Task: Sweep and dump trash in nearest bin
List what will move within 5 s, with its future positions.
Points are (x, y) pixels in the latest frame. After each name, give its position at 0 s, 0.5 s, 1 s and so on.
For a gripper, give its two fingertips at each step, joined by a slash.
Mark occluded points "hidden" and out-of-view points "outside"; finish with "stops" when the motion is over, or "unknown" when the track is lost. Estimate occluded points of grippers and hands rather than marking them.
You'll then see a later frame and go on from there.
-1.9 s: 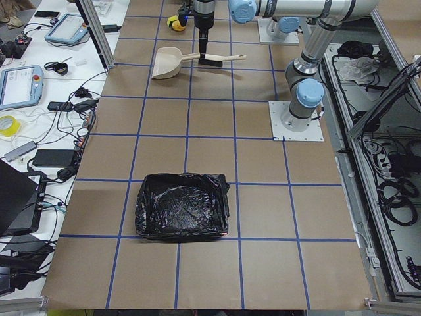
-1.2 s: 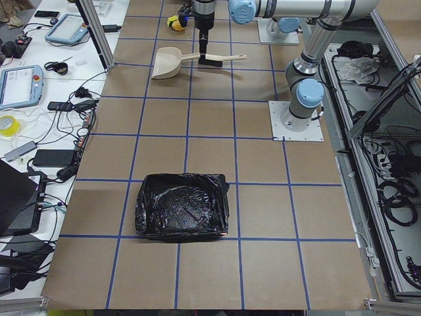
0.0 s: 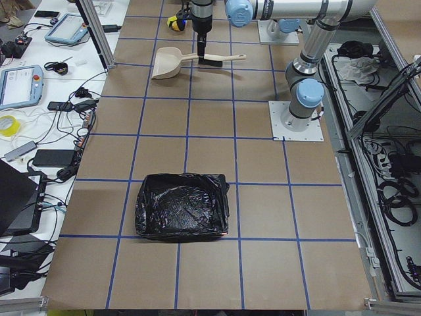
robot's left gripper: (202, 62)/(203, 49) (204, 64)/(205, 51) (212, 63)/(213, 51) (225, 57)/(226, 46) (233, 57)/(234, 47) (240, 62)/(241, 51) (242, 63)/(243, 53) (240, 63)/(240, 53) (240, 65)/(241, 56) (240, 62)/(240, 59) (238, 60)/(238, 57)
robot's right gripper: outside outside (197, 6)/outside (184, 20)/(184, 12) (182, 40)/(182, 31) (187, 54)/(187, 46) (193, 60)/(192, 51) (195, 62)/(194, 53) (196, 64)/(195, 56) stops

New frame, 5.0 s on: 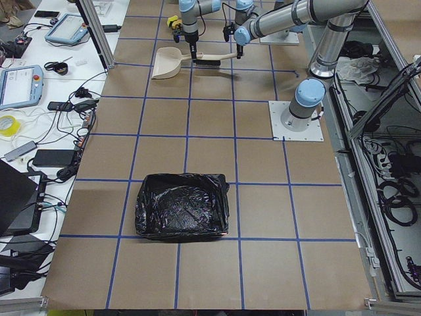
beige dustpan: (170, 62) (170, 62) (170, 62) (167, 59) (165, 43) (165, 28) (166, 13) hidden hidden hidden hidden
beige brush with black bristles: (214, 59) (214, 62) (214, 64) (216, 65) (207, 66) (191, 63) (174, 60) (170, 52) (166, 44) (162, 35) (165, 32)
robot's left gripper: (238, 60)/(238, 57) (236, 62)/(236, 59) (238, 63)/(238, 60) (241, 62)/(241, 60) (235, 66)/(235, 64) (219, 63)/(218, 60) (203, 56)/(202, 53) (188, 49)/(187, 46) (183, 40)/(183, 37) (184, 36)/(184, 32) (188, 32)/(188, 29)
robot's right gripper: (196, 64)/(196, 58) (196, 64)/(196, 59) (196, 64)/(196, 60) (194, 61)/(194, 57) (190, 45)/(191, 41) (190, 17)/(189, 14) (192, 3)/(190, 1) outside outside outside outside

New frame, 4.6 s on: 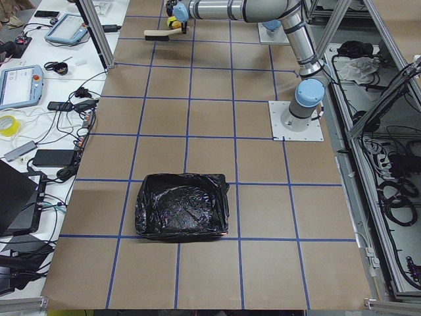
beige dustpan: hidden hidden (175, 3) (176, 5) (178, 8) (178, 10) (178, 11) stops
beige brush with black bristles: (162, 34) (166, 32) (170, 29) (172, 28) (174, 28) (176, 28) (177, 27) (178, 18) (180, 10) (179, 8) (177, 15)
orange-yellow round lump: (178, 26) (178, 26) (178, 26) (178, 25) (178, 25) (178, 25) (178, 24) (180, 19) (181, 15) (180, 13) (176, 13)
robot's left gripper: (185, 35)/(185, 32) (189, 32)/(189, 28) (192, 30)/(192, 26) (195, 28)/(195, 25) (197, 29)/(197, 25) (199, 28)/(198, 25) (199, 26)/(199, 23) (199, 19)/(198, 16) (202, 13)/(201, 9) (205, 6)/(204, 2) (201, 18)/(201, 14)

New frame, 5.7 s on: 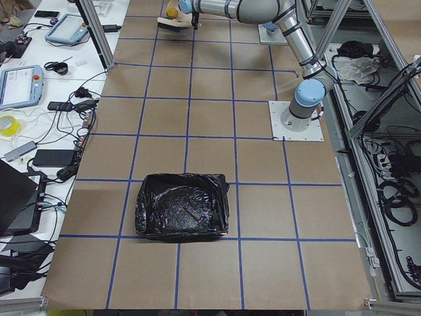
beige brush with black bristles: (174, 24) (172, 25) (171, 25) (170, 25) (175, 20) (179, 16) (176, 16) (171, 19) (170, 25) (180, 39) (189, 51)
yellow and green sponge: (168, 20) (168, 20) (167, 20) (166, 20) (169, 15) (171, 12) (171, 11) (170, 10) (170, 9) hidden hidden
pale bread piece: (180, 22) (179, 22) (179, 21) (179, 21) (180, 18) (181, 16) (180, 14) (180, 13) (179, 13) hidden hidden
robot's left gripper: (196, 31)/(196, 28) (194, 32)/(195, 29) (191, 34)/(192, 31) (190, 33)/(191, 30) (196, 27)/(196, 24) (203, 18)/(204, 15) (206, 14)/(206, 11) (203, 18)/(204, 15) (190, 26)/(190, 22) (201, 41)/(202, 38) (216, 55)/(216, 51)

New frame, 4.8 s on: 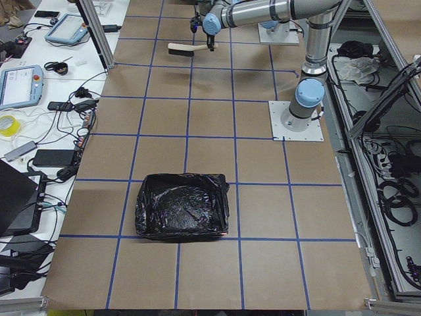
beige brush with black bristles: (187, 49) (195, 54) (203, 59) (211, 64) stops
robot's left gripper: (212, 52)/(212, 48) (225, 60)/(225, 57) (231, 64)/(231, 60) (235, 65)/(235, 62) (236, 66)/(236, 63) (237, 66)/(237, 63) (231, 62)/(232, 52) (213, 48)/(214, 36) (190, 59)/(190, 46) (190, 63)/(190, 50) (192, 61)/(193, 49)

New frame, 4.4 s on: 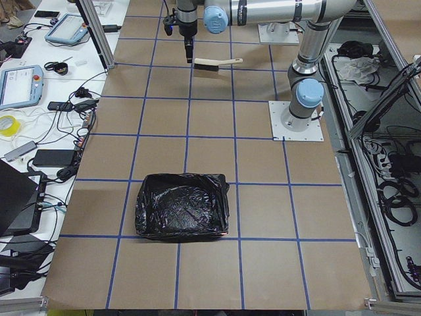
beige dustpan: hidden hidden hidden hidden hidden (144, 10) (152, 30) (158, 42) (163, 50) (168, 57) (168, 58)
robot's left gripper: (190, 63)/(189, 51) (192, 61)/(193, 48) (193, 61)/(194, 48) (197, 59)/(197, 45) (198, 60)/(199, 46) (200, 61)/(200, 47) stops
robot's right gripper: outside outside outside outside outside (172, 5)/(171, 2) (178, 28)/(178, 24) (188, 44)/(189, 40) (195, 51)/(196, 48) (193, 54)/(193, 50) (194, 55)/(193, 51)

